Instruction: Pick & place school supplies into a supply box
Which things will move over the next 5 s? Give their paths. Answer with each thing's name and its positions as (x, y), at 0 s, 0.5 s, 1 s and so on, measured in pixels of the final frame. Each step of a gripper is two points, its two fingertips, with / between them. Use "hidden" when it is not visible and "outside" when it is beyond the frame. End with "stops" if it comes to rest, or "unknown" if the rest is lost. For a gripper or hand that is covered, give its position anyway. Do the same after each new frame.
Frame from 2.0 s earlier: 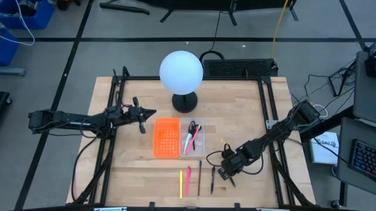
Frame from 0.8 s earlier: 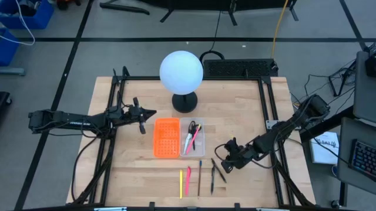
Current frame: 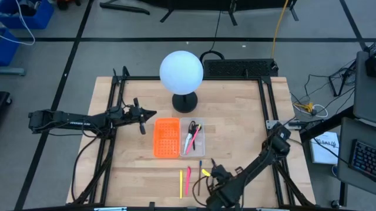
black pen: (219, 171) (219, 171) (217, 171) (217, 164) (216, 157) (216, 149) (205, 145) (195, 140) (184, 135) stops
robot's right gripper: (227, 177)/(227, 177) (218, 175)/(223, 171) (222, 178)/(226, 173) (227, 176)/(230, 173) (229, 168)/(230, 168) (217, 155)/(217, 155) (192, 138)/(193, 137) (185, 140)/(186, 140) (184, 139)/(187, 138) (199, 127)/(199, 126) (216, 127)/(216, 127)

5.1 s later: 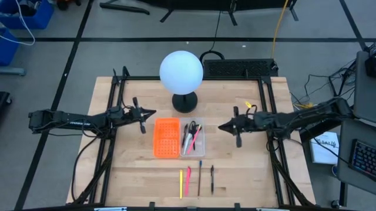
robot's left gripper: (157, 111)/(157, 111) (156, 109)/(156, 109) (156, 109)/(156, 110) (164, 119)/(164, 119) (174, 143)/(174, 144) (182, 172)/(183, 173) (179, 188)/(180, 189) (184, 193)/(186, 194) (175, 184)/(183, 187) (175, 181)/(181, 184) (174, 182)/(181, 185)
robot's right gripper: (218, 126)/(218, 126) (226, 129)/(226, 129) (225, 128)/(225, 128) (226, 131)/(226, 131) stops

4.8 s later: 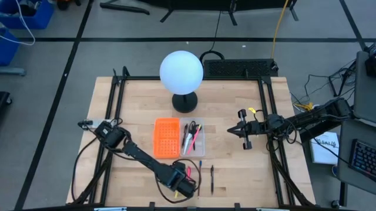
yellow pencil: (179, 184) (178, 185) (179, 182) (187, 156) (191, 137) (189, 133) stops
robot's left gripper: (175, 183)/(182, 185) (175, 184)/(177, 185) (179, 180)/(180, 180) (190, 156)/(191, 156) (189, 131)/(190, 132) (187, 134)/(188, 134) (186, 132)/(190, 134) (192, 135)/(195, 138) (192, 137)/(197, 141) stops

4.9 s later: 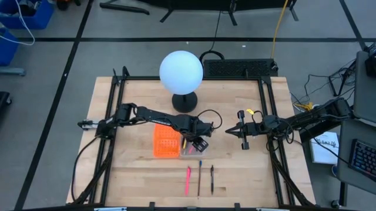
clear supply box with orange lid: (179, 138) (183, 138) (184, 138) (184, 138) (184, 138) (184, 138) (184, 138) (184, 138) (184, 136) (184, 133) (184, 131)
black-handled scissors: (190, 137) (194, 139) (196, 139) (196, 139) (196, 139) (196, 139) (196, 139) (196, 139) (196, 137) (196, 133) (196, 131)
pink pen: (195, 139) (193, 140) (193, 138) (196, 140) (199, 141) (199, 141) (199, 141) (199, 140) (199, 138) (199, 134) (199, 132)
robot's left gripper: (193, 139)/(197, 143) (194, 141)/(195, 141) (192, 138)/(193, 138) (191, 137)/(194, 139) (193, 129)/(194, 131) (164, 128)/(164, 128) (180, 155)/(180, 155) (192, 165)/(192, 165) (202, 161)/(202, 161) (204, 153)/(204, 153) (205, 159)/(205, 159)
robot's right gripper: (225, 132)/(225, 132) (225, 132)/(225, 132) (225, 132)/(225, 132) (225, 132)/(225, 132) (225, 132)/(225, 132) (225, 134)/(225, 134) (225, 126)/(225, 126) (225, 124)/(225, 124) (225, 124)/(225, 124) (224, 125)/(224, 125) (224, 129)/(224, 129)

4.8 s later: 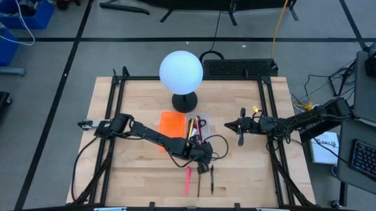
robot's left gripper: (208, 154)/(208, 154) (187, 143)/(187, 143) (160, 134)/(160, 134) (147, 133)/(147, 133) (144, 131)/(144, 131) (143, 109)/(143, 109) stops
robot's right gripper: (224, 125)/(224, 125) (224, 132)/(224, 132) (224, 131)/(224, 131) (225, 129)/(225, 129) (226, 126)/(226, 126) (208, 139)/(208, 139) (198, 173)/(198, 173) (213, 182)/(213, 182) (209, 181)/(215, 179) (214, 182)/(218, 180) (216, 180)/(217, 180)

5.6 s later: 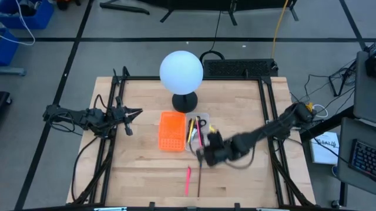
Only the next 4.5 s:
black pen: (203, 149) (196, 135) (190, 130) stops
robot's left gripper: (143, 109)/(143, 111) (143, 109)/(143, 111) (142, 109)/(143, 110) (143, 109)/(143, 110) (143, 109)/(143, 111) (144, 110)/(145, 112) (147, 112)/(148, 114) (148, 111)/(149, 112) (153, 118)/(153, 120) (167, 139)/(167, 140)
robot's right gripper: (204, 151)/(205, 151) (194, 130)/(195, 130) (190, 131)/(191, 131) (188, 128)/(190, 128) (214, 115)/(215, 113) (217, 121)/(217, 121) (227, 119)/(227, 119) (231, 122)/(231, 122) stops

